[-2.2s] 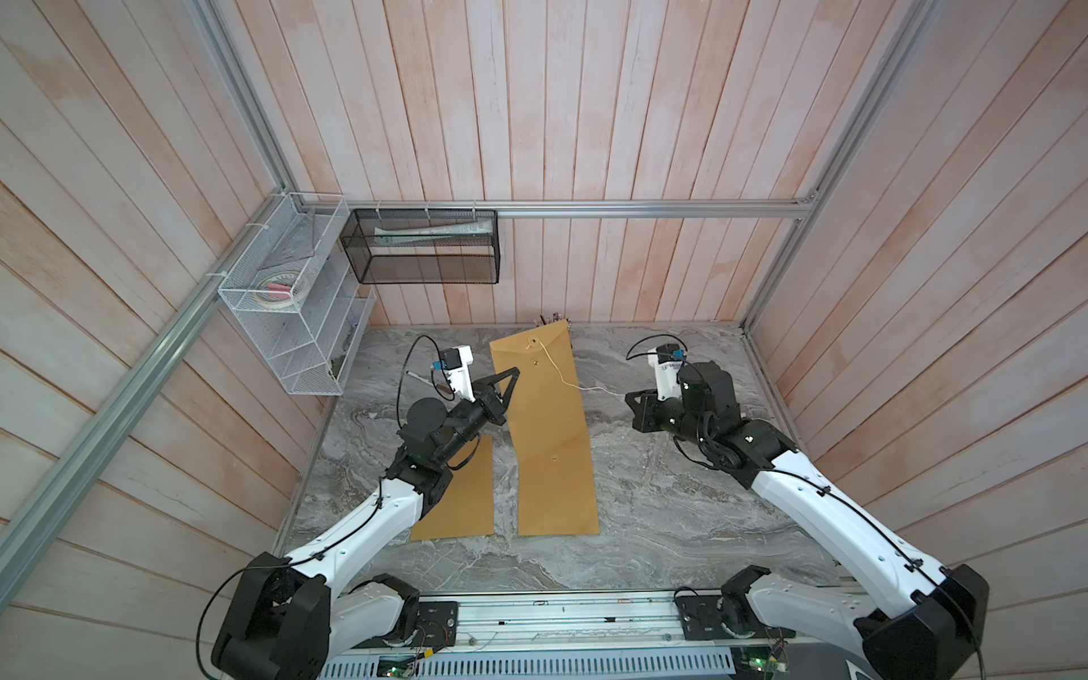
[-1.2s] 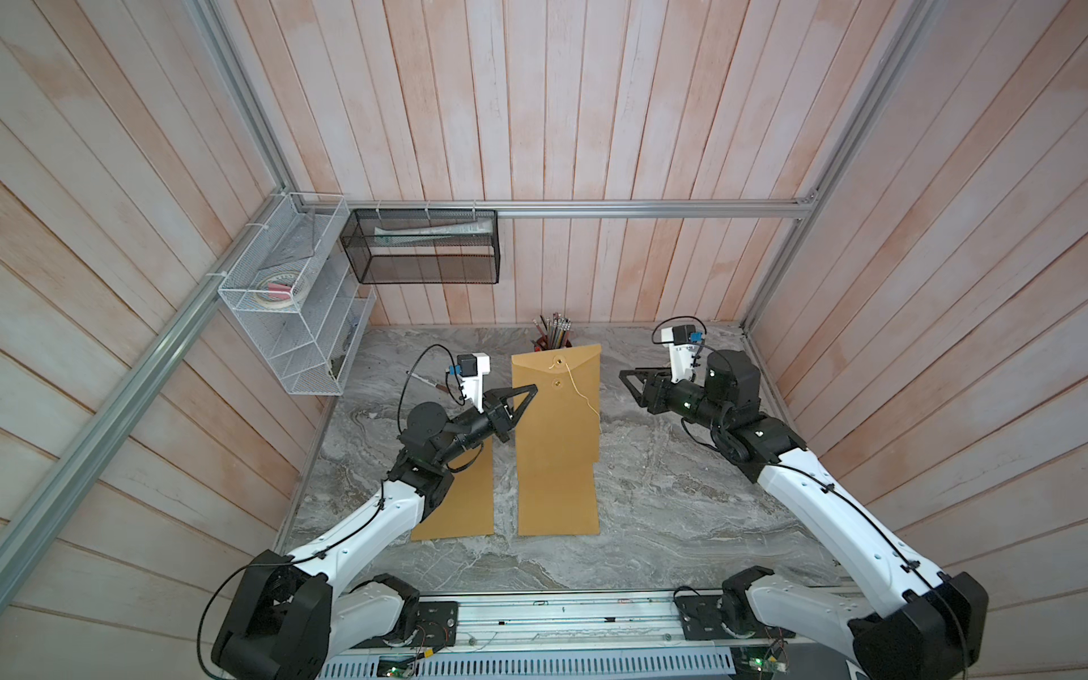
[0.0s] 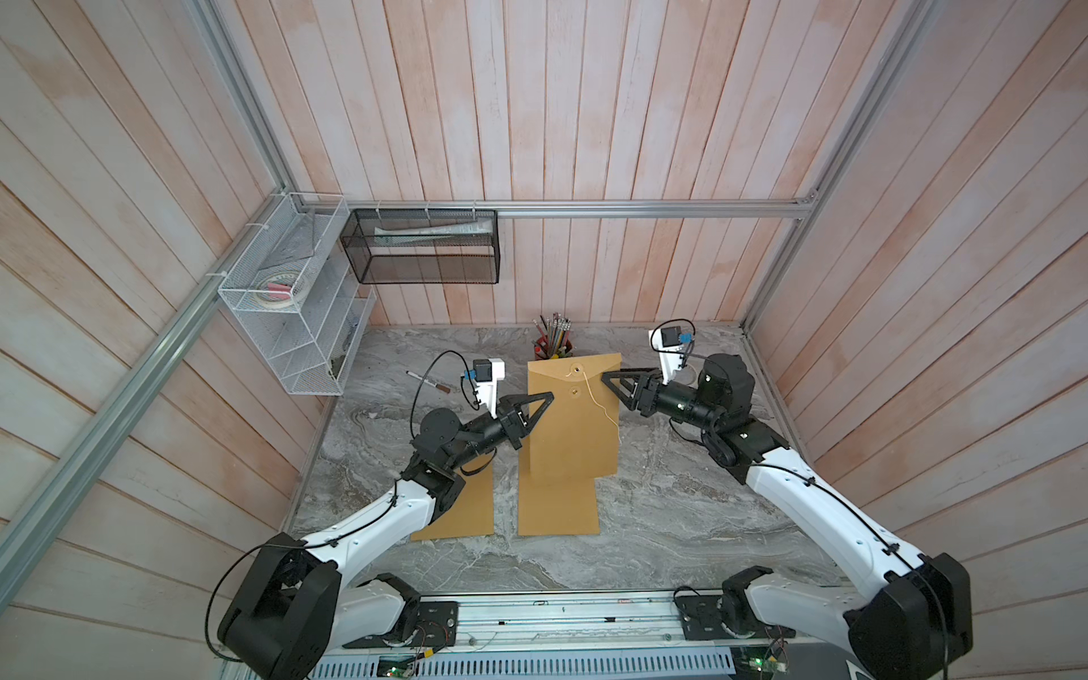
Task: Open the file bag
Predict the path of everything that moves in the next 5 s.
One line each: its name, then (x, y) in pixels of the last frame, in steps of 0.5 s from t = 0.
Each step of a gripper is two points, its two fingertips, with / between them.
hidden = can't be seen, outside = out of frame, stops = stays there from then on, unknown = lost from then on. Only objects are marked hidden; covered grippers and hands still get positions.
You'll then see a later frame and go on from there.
brown kraft file bag: (573, 418) (576, 420) (579, 428) (581, 427) (581, 428) (582, 431) (584, 435) (580, 428) (578, 426) (580, 429) (594, 432)
robot's left gripper: (552, 396)/(552, 396) (554, 397)/(554, 397) (557, 406)/(557, 406) (557, 406)/(557, 406) (558, 399)/(563, 403) (559, 377)/(565, 383) (561, 376)/(561, 376) (552, 369)/(552, 369) (544, 367)/(544, 367) (543, 370)/(543, 371) (521, 368)/(527, 370)
robot's right gripper: (604, 376)/(613, 373) (602, 375)/(611, 372) (601, 367)/(606, 363) (602, 366)/(602, 366) (600, 369)/(600, 369) (599, 376)/(599, 376) (599, 381)/(599, 381) (601, 387)/(603, 384) (601, 401)/(602, 400) (601, 404)/(602, 404) (614, 401)/(614, 401)

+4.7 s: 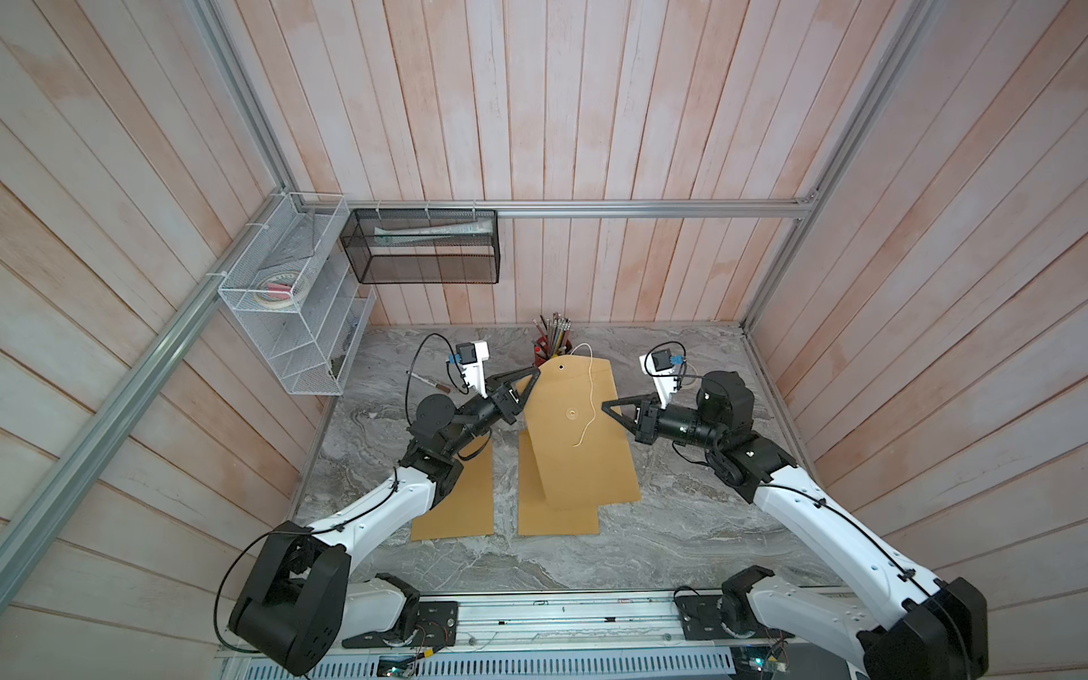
brown kraft file bag: (581, 430) (602, 433) (637, 439) (641, 450) (639, 460) (637, 467) stops
robot's left gripper: (534, 369)/(538, 371) (516, 375)/(521, 377) (512, 382)/(518, 384) stops
robot's right gripper: (604, 405)/(604, 405) (622, 404)/(623, 404) (656, 410)/(657, 410) (658, 421)/(658, 421) (653, 435)/(654, 435) (653, 437)/(653, 437) (651, 438)/(652, 438) (651, 438)/(652, 439) (653, 438)/(659, 439) (654, 441)/(662, 443) (658, 443)/(668, 445)

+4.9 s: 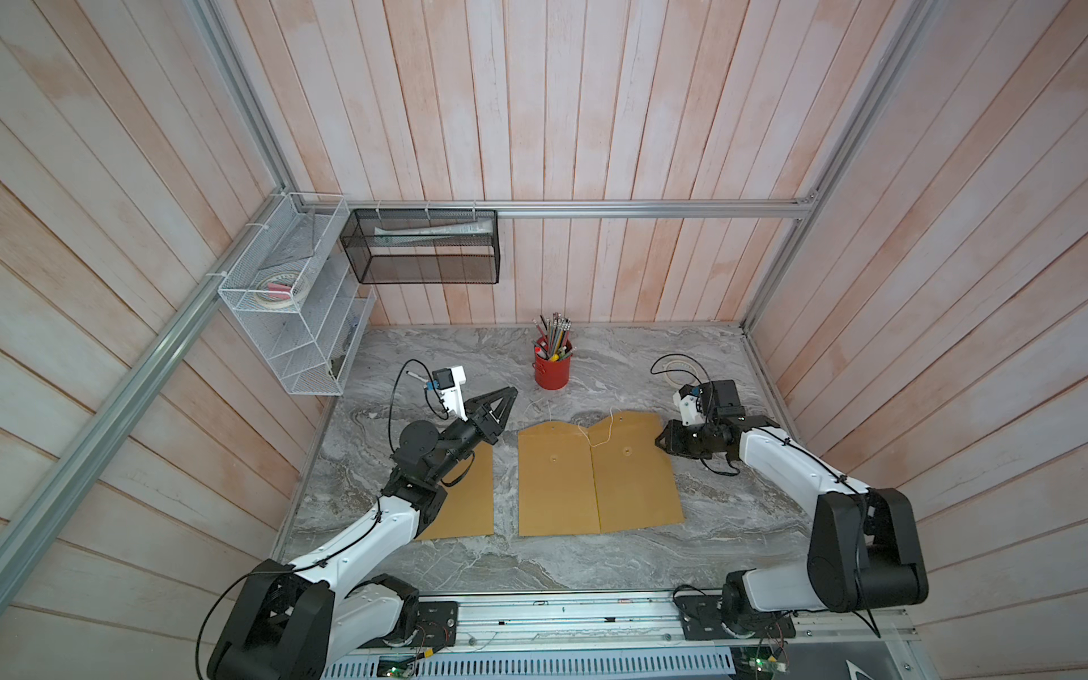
robot's left gripper: (510, 389)/(515, 390) (509, 389)/(514, 390) (502, 403)/(515, 402) (464, 437)/(486, 427) (429, 460)/(451, 444) (410, 475)/(434, 456) (412, 483)/(435, 463) (415, 478)/(437, 459) (417, 475)/(438, 457) stops
robot's right gripper: (657, 443)/(666, 445) (662, 443)/(673, 445) (662, 435)/(673, 438) (628, 426)/(639, 427) (554, 435)/(563, 436) (509, 445)/(518, 447) (493, 452)/(503, 454) (487, 463)/(498, 465) (484, 468)/(496, 470) (478, 467)/(488, 470) (476, 465)/(478, 465)

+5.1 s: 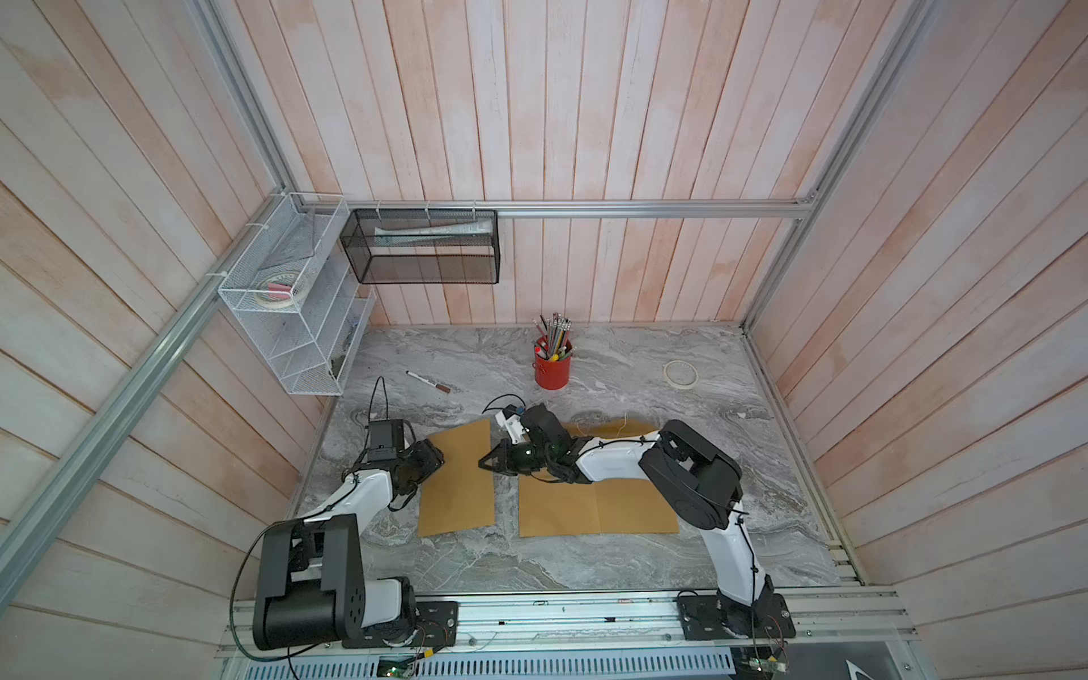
brown kraft file bag: (457, 478) (486, 440) (512, 418) (515, 416) (513, 414) (510, 409) (507, 405) (511, 393) (504, 389) (495, 386) (488, 385)
robot's left gripper: (423, 472)/(442, 455) (433, 444)/(451, 427) (460, 408)/(474, 400) (476, 398)/(485, 395) (483, 393)/(483, 393) (477, 389)/(477, 389) (472, 387)/(475, 387) (442, 391)/(460, 382) (448, 388)/(477, 375) (469, 372)/(502, 360) (468, 366)/(500, 353)
robot's right gripper: (479, 465)/(479, 465) (504, 429)/(504, 429) (533, 408)/(533, 408) (539, 406)/(539, 406) (542, 404)/(543, 404) (547, 426)/(549, 425) (544, 432)/(544, 432) (541, 422)/(542, 422) (523, 419)/(524, 418) (503, 419)/(504, 419) (503, 415)/(504, 415)

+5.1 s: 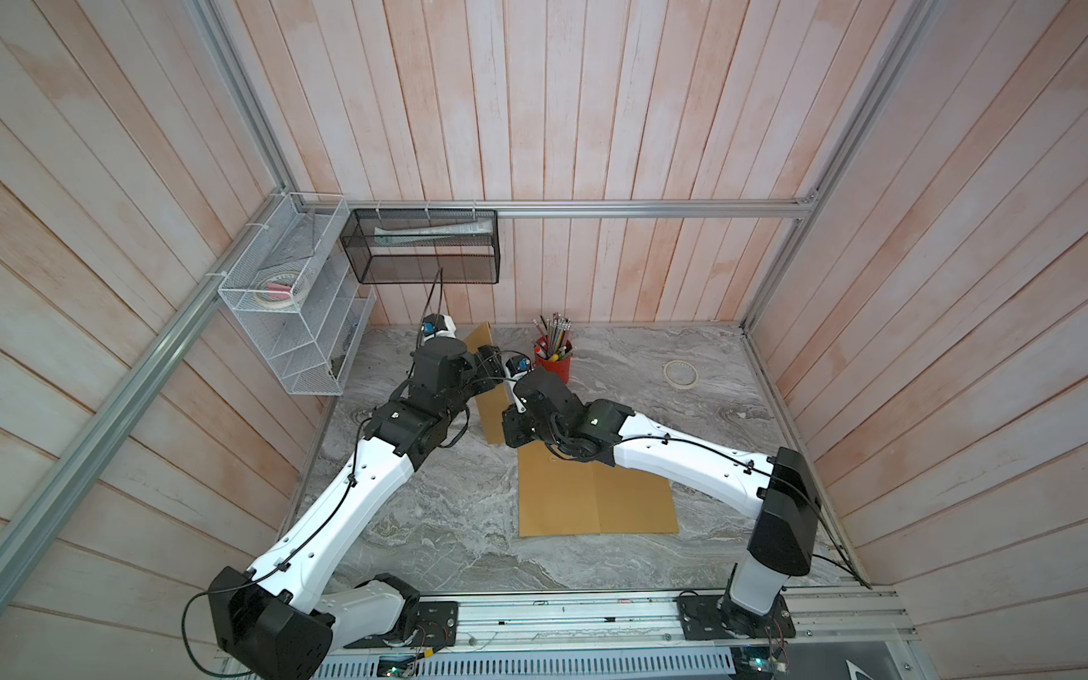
brown kraft file bag: (488, 386) (482, 388) (479, 389) (482, 387) (486, 380) (490, 380) (510, 399) (536, 416) (543, 415) stops
robot's left gripper: (468, 365)/(499, 352) (468, 355)/(497, 342) (468, 357)/(493, 346) (477, 355)/(488, 350) (475, 349)/(476, 349) (461, 343)/(462, 343) (486, 367)/(486, 367) (508, 380)/(508, 380) (514, 378)/(514, 378) (523, 382)/(525, 383) (528, 384)/(528, 384)
robot's right gripper: (503, 416)/(504, 415) (495, 419)/(496, 419) (494, 419)/(494, 419) (495, 421)/(496, 421) (484, 423)/(496, 416) (491, 432)/(504, 423) (564, 391)/(574, 388) (583, 380)/(590, 377) (577, 380)/(581, 378) stops

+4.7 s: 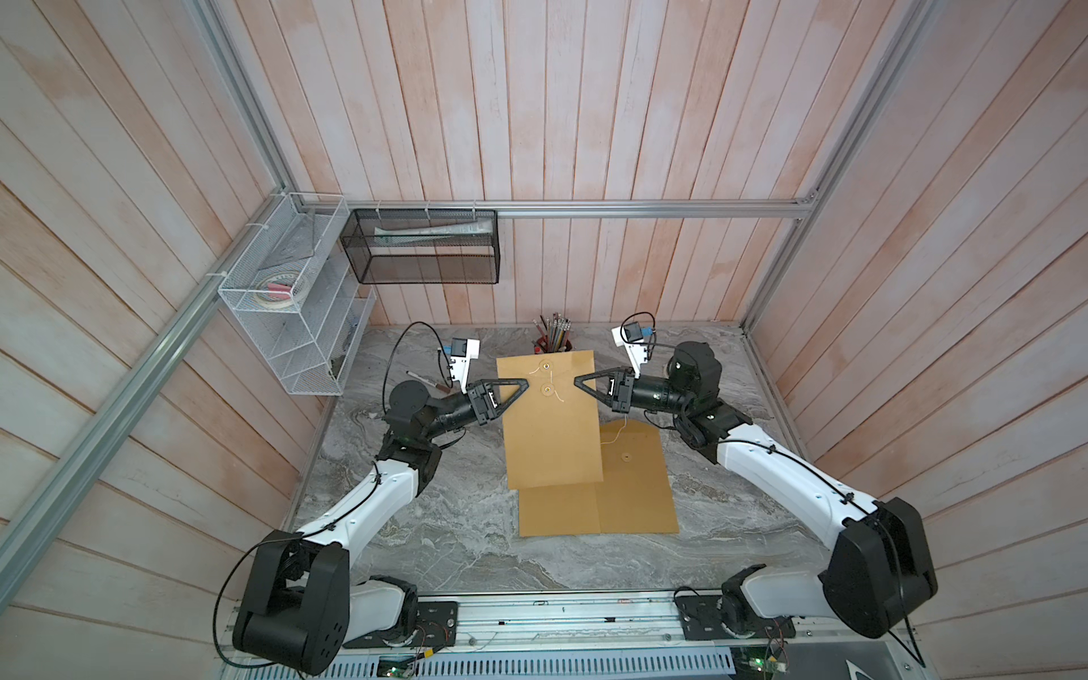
robot's right gripper: (576, 380)/(576, 380) (576, 380)/(577, 379) (596, 386)/(601, 384) (566, 383)/(570, 381) (553, 388)/(559, 384) (547, 394)/(553, 390) (545, 393)/(550, 389) (545, 389)/(546, 388) (547, 386)/(547, 386) (551, 379)/(551, 379) (548, 370)/(548, 370)

